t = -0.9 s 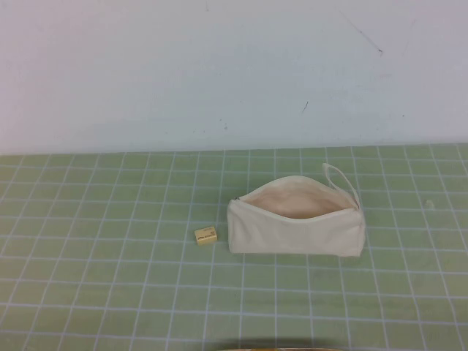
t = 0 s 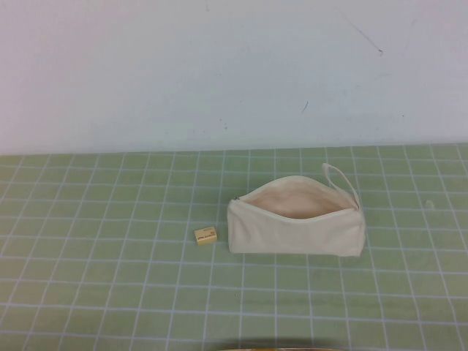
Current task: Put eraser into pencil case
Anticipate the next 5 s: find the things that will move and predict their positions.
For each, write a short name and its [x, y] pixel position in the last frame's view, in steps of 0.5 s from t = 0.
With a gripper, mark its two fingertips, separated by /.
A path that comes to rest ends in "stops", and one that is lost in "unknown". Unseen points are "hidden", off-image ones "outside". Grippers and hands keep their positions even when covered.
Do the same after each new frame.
small yellow eraser: [205, 235] [205, 235] [205, 235] [205, 235] [205, 235] [205, 235] [203, 237] [201, 241] [216, 225] [219, 222] [219, 222]
robot's left gripper: outside outside [30, 282]/[30, 282] [108, 204]/[108, 204] [182, 214]/[183, 214] [181, 230]/[211, 231] [191, 237]/[218, 236] [193, 240]/[211, 240] [192, 183]/[193, 183] [203, 183]/[203, 183] [179, 206]/[198, 215]

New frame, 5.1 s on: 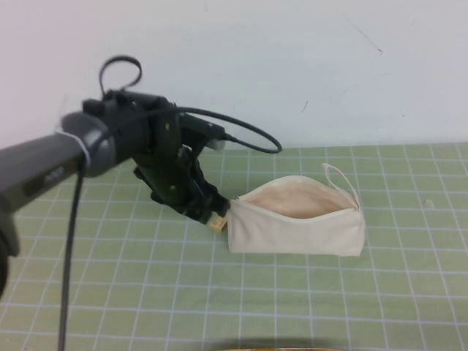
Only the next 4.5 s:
robot's left gripper: [188, 209]/[207, 218] [208, 218]/[226, 225] [213, 222]/[222, 226] [238, 142]/[249, 147] [306, 190]/[318, 199] [264, 136]/[269, 139] [159, 152]/[160, 152] [22, 229]/[22, 229] outside outside

